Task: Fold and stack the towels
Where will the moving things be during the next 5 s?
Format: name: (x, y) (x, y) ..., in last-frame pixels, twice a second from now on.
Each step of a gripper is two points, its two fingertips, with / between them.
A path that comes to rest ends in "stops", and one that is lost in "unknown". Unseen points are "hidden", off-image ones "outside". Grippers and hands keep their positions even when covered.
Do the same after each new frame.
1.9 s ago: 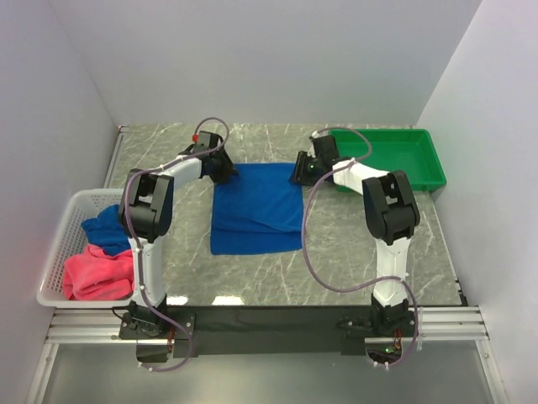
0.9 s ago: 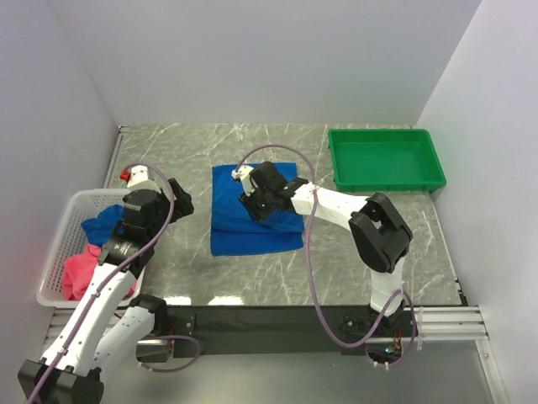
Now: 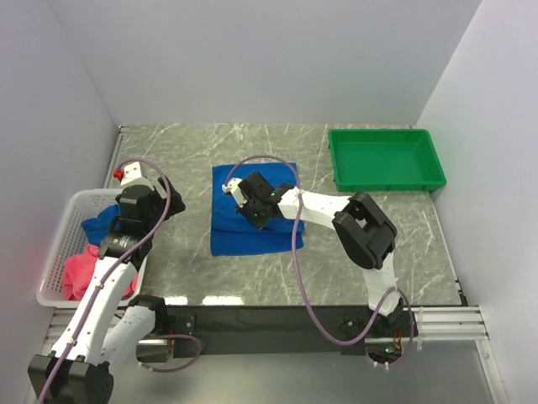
robot's left gripper: (152, 206)/(179, 195) (153, 206)/(179, 195) (154, 206)/(180, 196) (154, 206)/(180, 196) (153, 206)/(179, 196) (152, 206)/(179, 195) (154, 206)/(180, 195) (192, 226)/(209, 216) (213, 247)/(222, 242) (215, 245)/(220, 242) (217, 246)/(219, 245)
robot's right gripper: (253, 224)/(253, 224) (254, 242)/(254, 242) (246, 258)/(253, 244) (221, 231)/(238, 217) (215, 237)/(230, 225) (208, 246)/(220, 234) (214, 269)/(223, 255) (288, 234)/(303, 231) (296, 238)/(308, 238) (295, 238)/(305, 240) (296, 240)/(305, 241)

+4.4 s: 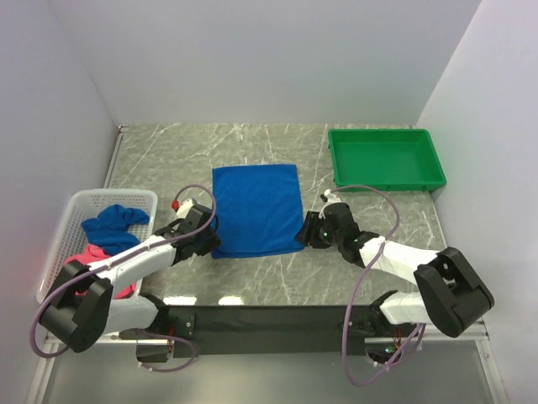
blue towel: (256, 211) (256, 211) (256, 211) (256, 211) (256, 211) (256, 211) (256, 219) (256, 219) (256, 219) (254, 226) (255, 226)
robot's left gripper: (215, 245)/(220, 242) (217, 246)/(219, 245) (215, 245)/(216, 245) (216, 245)/(216, 245) (216, 245)/(216, 245) (215, 236)/(215, 236) (211, 256)/(211, 256) (213, 257)/(213, 257) (210, 245)/(210, 245) (214, 267)/(214, 267) (208, 275)/(216, 269)
robot's right gripper: (295, 237)/(305, 238) (296, 240)/(305, 241) (298, 241)/(304, 242) (299, 240)/(303, 240) (298, 237)/(299, 237) (299, 228)/(299, 228) (303, 246)/(303, 246) (303, 248)/(303, 248) (302, 233)/(302, 233) (307, 258)/(307, 258) (304, 257)/(315, 259)

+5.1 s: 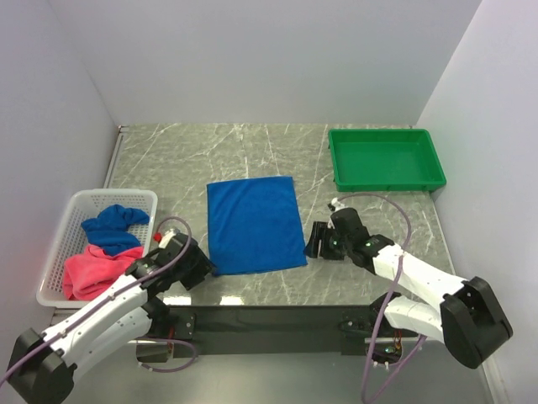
blue towel: (255, 226) (255, 226) (257, 230) (261, 234) stops
robot's left gripper: (204, 277)/(216, 267) (224, 242)/(225, 241) (220, 261)/(222, 260) (215, 243)/(227, 235) (199, 188)/(221, 186) (208, 185)/(227, 188) (211, 185)/(228, 188) (212, 186)/(227, 189) (215, 191)/(225, 193) (216, 192)/(218, 192) (216, 192)/(216, 192)
robot's right gripper: (304, 251)/(319, 253) (285, 231)/(296, 232) (287, 245)/(297, 247) (298, 227)/(310, 227) (295, 182)/(307, 175) (291, 188)/(299, 180) (292, 191)/(297, 186) (294, 190)/(298, 186) (295, 189)/(298, 187) stops

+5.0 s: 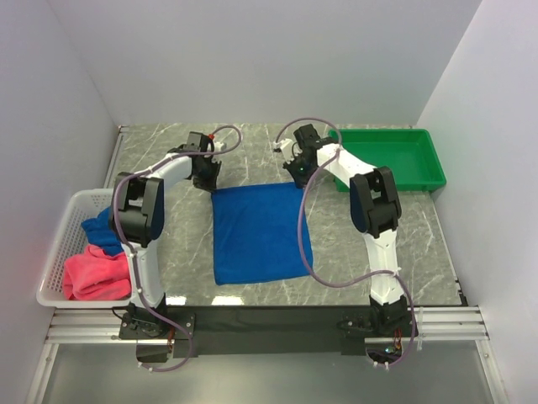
blue towel: (261, 234) (263, 214) (264, 214) (266, 219) (267, 227) stops
robot's left gripper: (215, 191)/(215, 191) (213, 169)/(213, 169) (215, 177)/(215, 177) (218, 184)/(218, 184) (215, 204)/(215, 204) (217, 229)/(217, 229) (220, 236)/(220, 236) (218, 236)/(218, 236) (215, 225)/(215, 225) (215, 227)/(215, 227) (204, 238)/(224, 235)
robot's right gripper: (298, 186)/(298, 186) (301, 161)/(301, 161) (307, 166)/(307, 166) (314, 178)/(314, 178) (313, 196)/(313, 196) (315, 214)/(315, 214) (316, 224)/(316, 224) (314, 233)/(314, 233) (315, 223)/(315, 223) (317, 227)/(317, 227) (312, 244)/(325, 237)

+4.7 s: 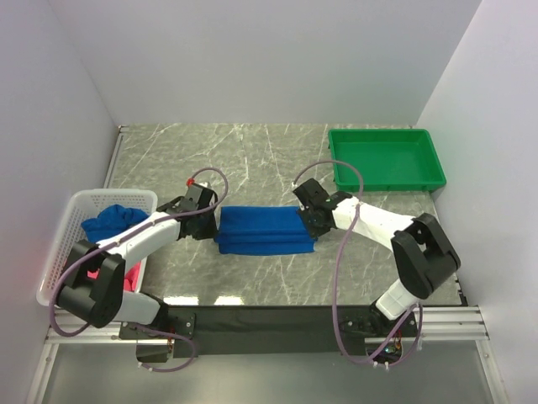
blue towel: (266, 231) (266, 231) (266, 232) (266, 233) (266, 233) (265, 230) (261, 228) (261, 228) (254, 228) stops
robot's left gripper: (214, 235)/(216, 234) (199, 233)/(224, 228) (233, 234)/(244, 232) (223, 255)/(235, 250) (223, 221)/(238, 213) (225, 214)/(235, 208) (222, 203)/(248, 196) (257, 232)/(279, 233) (241, 238)/(265, 240) (284, 229)/(308, 234) (286, 236)/(303, 241)
robot's right gripper: (315, 234)/(316, 234) (305, 237)/(321, 229) (293, 238)/(300, 237) (307, 247)/(313, 248) (296, 201)/(307, 203) (297, 204)/(304, 208) (309, 186)/(326, 193) (329, 206)/(350, 212) (328, 223)/(348, 228) (328, 225)/(349, 231) (329, 228)/(349, 235)

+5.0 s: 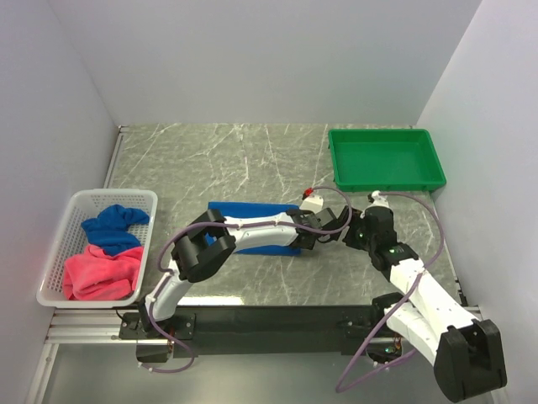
blue towel: (254, 229) (251, 229) (252, 229) (253, 229) (255, 229) (256, 228) (272, 206) (307, 176) (333, 161) (344, 158) (353, 158)
robot's left gripper: (288, 236)/(302, 241) (288, 240)/(288, 240) (288, 238)/(288, 238) (290, 234)/(290, 234) (292, 233)/(292, 233) (276, 232)/(302, 234) (231, 212)/(259, 209) (173, 203)/(201, 194) (177, 208)/(204, 200) (177, 211)/(204, 203) (178, 213)/(204, 205)
robot's right gripper: (329, 228)/(349, 235) (318, 225)/(334, 234) (298, 217)/(308, 231) (281, 214)/(289, 228) (281, 222)/(284, 226) (284, 221)/(284, 221) (294, 190)/(294, 190) (330, 151)/(330, 151) (357, 149)/(357, 149) (372, 147)/(372, 147) (380, 150)/(380, 150)

